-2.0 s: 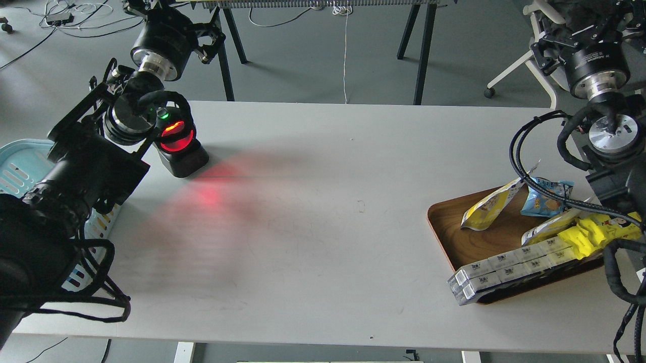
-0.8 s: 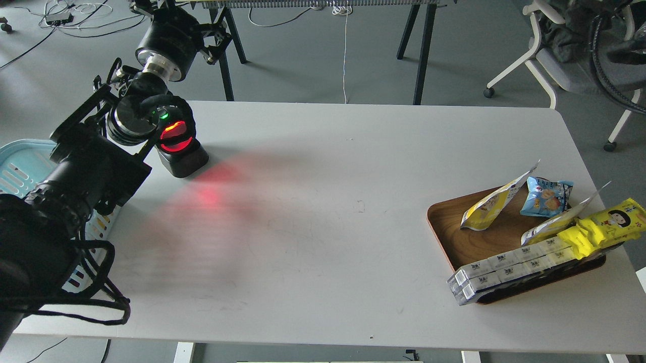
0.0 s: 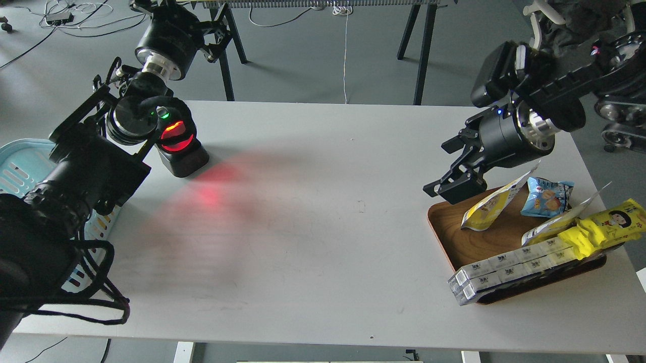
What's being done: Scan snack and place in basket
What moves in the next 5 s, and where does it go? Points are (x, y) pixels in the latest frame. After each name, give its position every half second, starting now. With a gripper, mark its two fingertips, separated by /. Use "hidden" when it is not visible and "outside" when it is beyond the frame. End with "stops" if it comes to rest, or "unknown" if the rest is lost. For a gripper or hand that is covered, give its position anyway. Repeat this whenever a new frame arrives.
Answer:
yellow and white snack pouch: (496, 203) (496, 203) (495, 205) (491, 205) (448, 170) (351, 185) (325, 207) (309, 217) (298, 207) stops
robot's right gripper: (426, 191)/(444, 153) (489, 220)/(491, 174) (509, 211)/(512, 185) (505, 191)/(505, 191) (464, 161)/(464, 161) (364, 179)/(364, 179) (327, 208)/(327, 208) (314, 202)/(314, 202) (305, 195)/(305, 195) (306, 198)/(306, 186) (285, 195)/(292, 155)

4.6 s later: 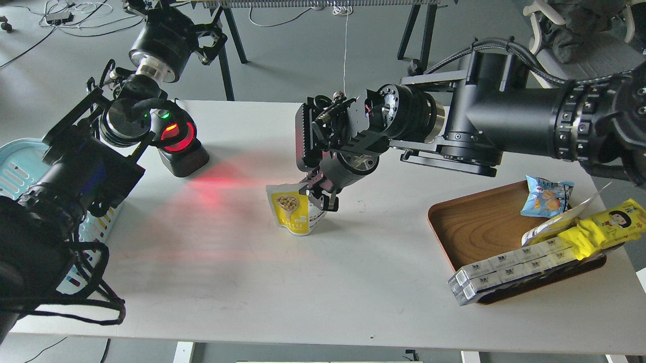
yellow and white snack pouch: (298, 207) (299, 206) (301, 206) (301, 206) (301, 206) (301, 206) (301, 206) (301, 206) (304, 202) (291, 182) (257, 160)
robot's left gripper: outside/(225, 19) outside/(224, 14) outside outside/(255, 10) (344, 57)/(306, 51) (352, 138)/(321, 101) (315, 182)/(297, 139) (303, 195)/(292, 170) (295, 185)/(295, 184) (296, 167)/(296, 167) (243, 138)/(243, 138)
robot's right gripper: (306, 199)/(306, 185) (283, 186)/(293, 144) (327, 29)/(359, 20) outside outside outside (594, 1)/(535, 31) (581, 14)/(525, 42) (583, 13)/(526, 42) (594, 10)/(536, 39) (598, 6)/(539, 34)

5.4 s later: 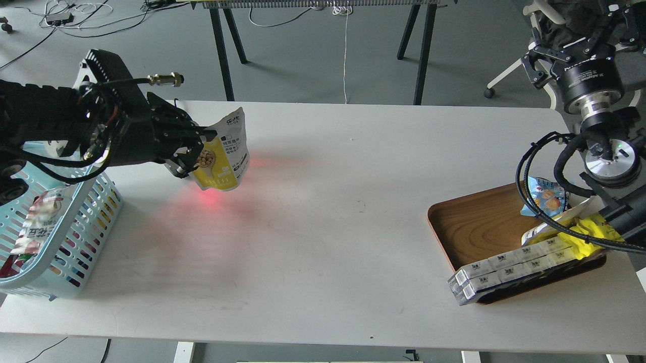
yellow and white snack pouch: (218, 151) (237, 157) (272, 173) (238, 157) (177, 146) (42, 146) (6, 181) (12, 243) (14, 259) stops
robot's left gripper: (207, 134)/(207, 134) (225, 140)/(225, 140) (265, 156)/(265, 156) (233, 140)/(233, 140) (163, 125)/(163, 125) (8, 117)/(8, 117) outside outside outside outside outside
robot's right gripper: (593, 7)/(534, 35) (602, 2)/(542, 30) outside/(549, 25) outside/(548, 27) (611, 1)/(549, 28) (606, 3)/(545, 30) (606, 3)/(545, 29) (612, 2)/(550, 29) outside outside outside

